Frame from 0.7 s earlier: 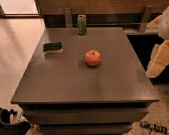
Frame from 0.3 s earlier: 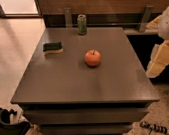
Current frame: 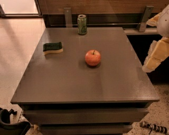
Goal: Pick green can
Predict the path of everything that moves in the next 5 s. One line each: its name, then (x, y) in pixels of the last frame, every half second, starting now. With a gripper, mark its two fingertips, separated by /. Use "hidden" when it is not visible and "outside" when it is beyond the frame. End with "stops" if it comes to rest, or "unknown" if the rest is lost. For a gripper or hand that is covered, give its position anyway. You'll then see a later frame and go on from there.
robot gripper: (145, 70)/(146, 62) (130, 44)/(132, 39) (116, 28)/(120, 24) (106, 21)/(110, 17) (101, 20)/(105, 17) (96, 23)/(100, 20) (88, 26)/(92, 23) (82, 27)/(85, 25) (77, 27)/(81, 25) (77, 29)/(81, 26) (77, 29)/(81, 26)

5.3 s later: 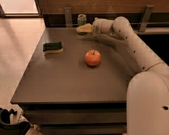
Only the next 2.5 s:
robot gripper: (77, 30)/(81, 27) (74, 28)/(78, 25) (74, 27)/(76, 24) (74, 25)/(76, 22) (74, 25)/(75, 21) (74, 24)/(75, 21)

